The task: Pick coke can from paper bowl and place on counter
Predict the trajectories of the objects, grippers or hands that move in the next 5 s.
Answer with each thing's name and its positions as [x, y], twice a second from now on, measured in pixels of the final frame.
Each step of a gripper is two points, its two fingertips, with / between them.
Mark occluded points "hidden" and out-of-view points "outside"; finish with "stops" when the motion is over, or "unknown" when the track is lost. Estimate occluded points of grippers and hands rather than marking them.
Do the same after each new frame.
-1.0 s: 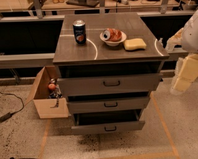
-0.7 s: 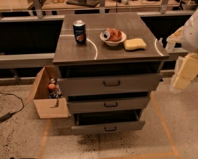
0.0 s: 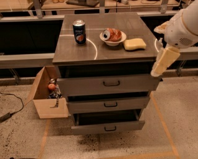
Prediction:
robot gripper: [154, 75]/[155, 30] [144, 66]/[149, 24] [135, 56]/[143, 18] [134, 53]/[142, 14] [127, 51]/[136, 12] [121, 48]/[130, 9] [115, 46]/[124, 9] [110, 45]/[119, 8] [106, 45]/[115, 9] [103, 44]/[111, 13] [101, 39]/[105, 21]

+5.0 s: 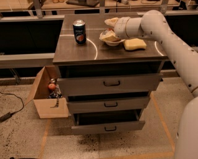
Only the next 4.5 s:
robot gripper: [101, 39]/[105, 21] [101, 35]/[104, 23] [101, 32]/[103, 24] [102, 28]/[104, 24] [104, 23]/[106, 18] [104, 29]/[114, 4] [108, 29]/[119, 0] [114, 28]/[124, 0] [120, 29]/[129, 0] [123, 30]/[131, 0]

